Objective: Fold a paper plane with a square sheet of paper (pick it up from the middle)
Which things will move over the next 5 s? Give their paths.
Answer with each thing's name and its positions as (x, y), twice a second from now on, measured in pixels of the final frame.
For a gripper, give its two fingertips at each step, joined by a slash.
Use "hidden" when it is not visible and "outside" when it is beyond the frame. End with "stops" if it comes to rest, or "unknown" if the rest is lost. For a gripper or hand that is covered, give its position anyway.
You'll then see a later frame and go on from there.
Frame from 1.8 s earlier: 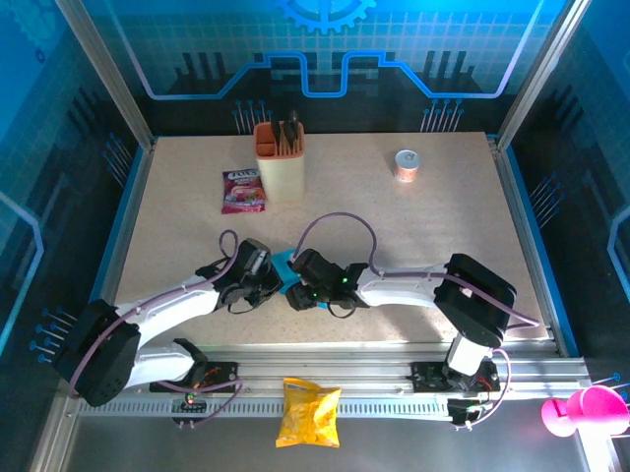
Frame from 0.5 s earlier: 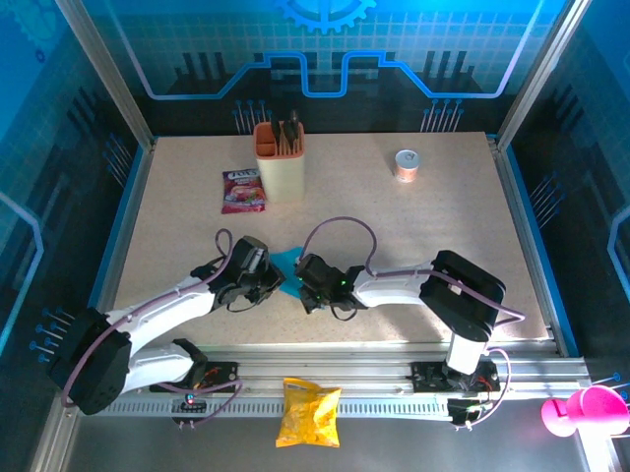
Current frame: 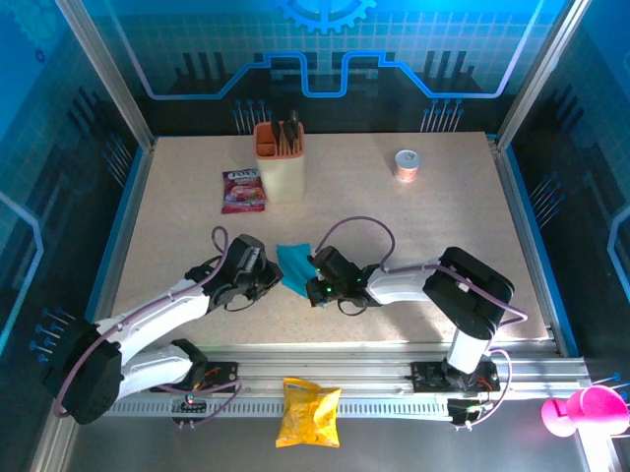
robot's left gripper: (276, 278)/(280, 275) (277, 282)/(280, 280) (277, 287)/(280, 285) (281, 282)/(283, 281) (295, 274)/(295, 274) (301, 269)/(302, 269) (305, 269)/(305, 269) (308, 268)/(308, 268) (310, 268)/(310, 268) stops

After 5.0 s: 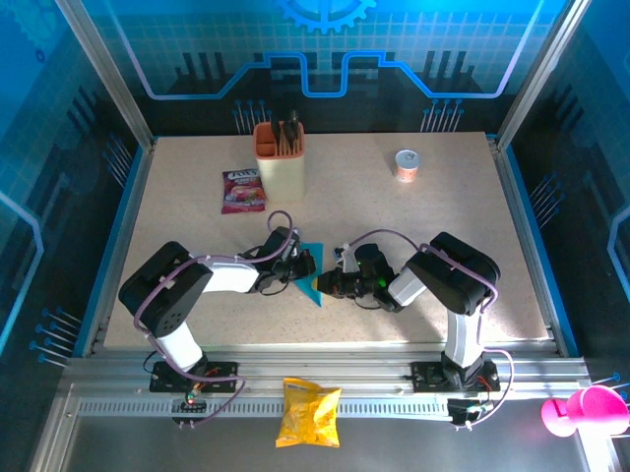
robot's right gripper: (314, 287)/(314, 287) (314, 287)/(315, 287) (314, 287)/(315, 287) (314, 287)/(315, 287) (326, 285)/(331, 286) (310, 286)/(310, 286) (309, 293)/(309, 293) (316, 292)/(317, 292) (320, 285)/(323, 285) (315, 289)/(316, 289) (317, 290)/(317, 290)

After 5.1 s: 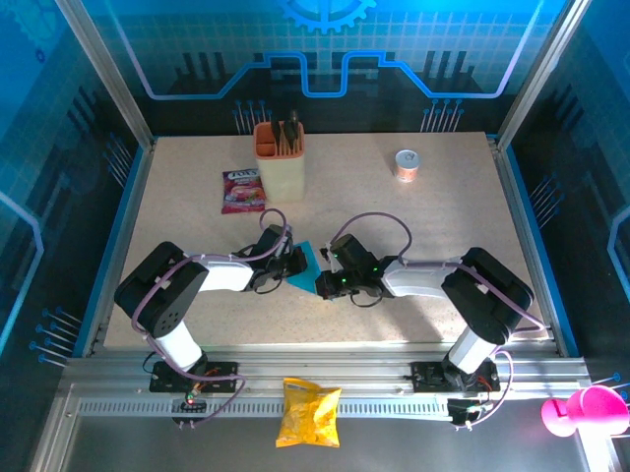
robot's left gripper: (303, 262)/(303, 262) (303, 262)/(303, 261) (301, 262)/(301, 262) (306, 270)/(307, 270) (312, 273)/(312, 273) (316, 268)/(316, 268) (313, 269)/(313, 269) (310, 268)/(311, 268) stops
robot's right gripper: (318, 289)/(318, 288) (322, 288)/(322, 288) (324, 287)/(324, 287) (323, 287)/(323, 287) (323, 287)/(323, 287) (322, 287)/(324, 287) (327, 284)/(329, 284) (313, 286)/(313, 285) (319, 283)/(320, 283) (326, 279)/(326, 279) (339, 280)/(339, 280)

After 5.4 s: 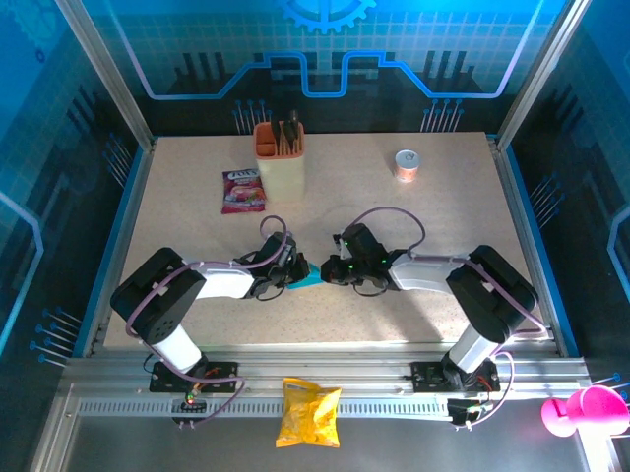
blue folded paper: (294, 269) (291, 269) (290, 266) (290, 265) (297, 264) (304, 263) (308, 263) (307, 263) (307, 264) (307, 266) (315, 260)
robot's left gripper: (305, 268)/(305, 268) (303, 268)/(304, 268) (287, 263)/(287, 263) (254, 257)/(254, 256) (280, 247)/(280, 246) (299, 262)/(299, 262) stops
robot's right gripper: (322, 275)/(322, 275) (317, 276)/(317, 276) (317, 275)/(318, 275) (318, 274)/(318, 275) (324, 273)/(325, 273) (328, 273)/(328, 273) (370, 278)/(371, 278) (347, 265)/(356, 269) (338, 276)/(345, 278) (322, 279)/(329, 281) (322, 282)/(322, 282)

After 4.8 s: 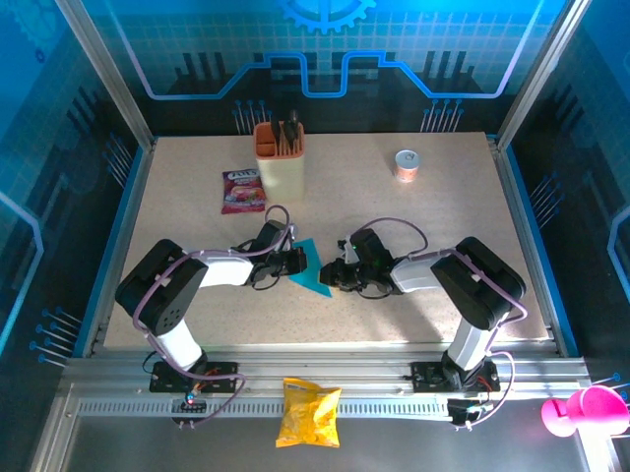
blue folded paper: (306, 267) (329, 248) hidden (365, 268) (350, 267) (351, 268) (339, 271) (308, 274) (309, 274) stops
robot's left gripper: (304, 262)/(304, 262) (273, 254)/(275, 253) (255, 261)/(263, 256) (250, 270)/(261, 262) (251, 275)/(261, 266) (249, 272)/(270, 256) (248, 259)/(272, 242) (262, 258)/(285, 242) (300, 268)/(323, 255) (302, 270)/(327, 257) (302, 267)/(328, 256)
robot's right gripper: (319, 280)/(324, 282) (339, 263)/(339, 264) (406, 246)/(406, 246) (372, 279)/(372, 279) (318, 270)/(342, 266) (357, 270)/(364, 271) (358, 285)/(361, 286) (316, 288)/(319, 289) (357, 252)/(367, 258) (350, 271)/(361, 277) (335, 272)/(346, 277)

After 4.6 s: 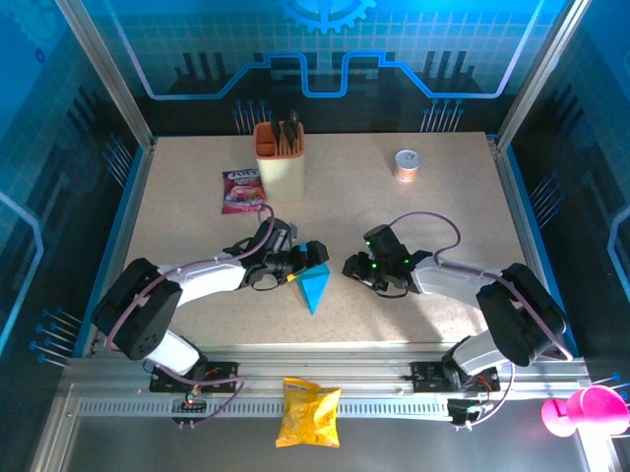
blue folded paper: (310, 274) (314, 271) (317, 268) (319, 267) (331, 269) (341, 271) (341, 269) (342, 270) (345, 271) (340, 268) (335, 266)
robot's left gripper: (301, 270)/(326, 257) (305, 266)/(330, 256) (310, 264)/(334, 255) (310, 263)/(334, 254) (305, 246)/(331, 239) (302, 274)/(328, 282) (313, 284)/(335, 298) (321, 283)/(335, 293) (328, 287)/(330, 289) stops
robot's right gripper: (347, 271)/(357, 277) (334, 270)/(345, 276) (331, 271)/(342, 277) (334, 271)/(335, 272) (355, 283)/(355, 283) (350, 276)/(351, 276) (351, 277)/(351, 277) (350, 276)/(351, 277) (350, 277)/(351, 277) (362, 255)/(370, 261) (344, 244)/(349, 246)

